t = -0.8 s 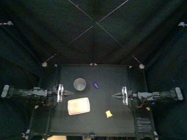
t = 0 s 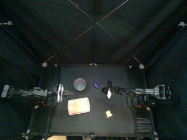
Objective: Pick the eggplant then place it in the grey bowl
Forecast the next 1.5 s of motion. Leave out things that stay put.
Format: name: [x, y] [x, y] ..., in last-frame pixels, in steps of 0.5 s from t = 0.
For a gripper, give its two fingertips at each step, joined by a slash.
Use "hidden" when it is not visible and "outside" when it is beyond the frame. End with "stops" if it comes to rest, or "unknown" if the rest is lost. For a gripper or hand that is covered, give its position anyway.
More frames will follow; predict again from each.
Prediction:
right gripper: [102, 90]/[103, 92] [98, 86]/[96, 90] [98, 83]/[95, 88] [98, 83]/[95, 88]

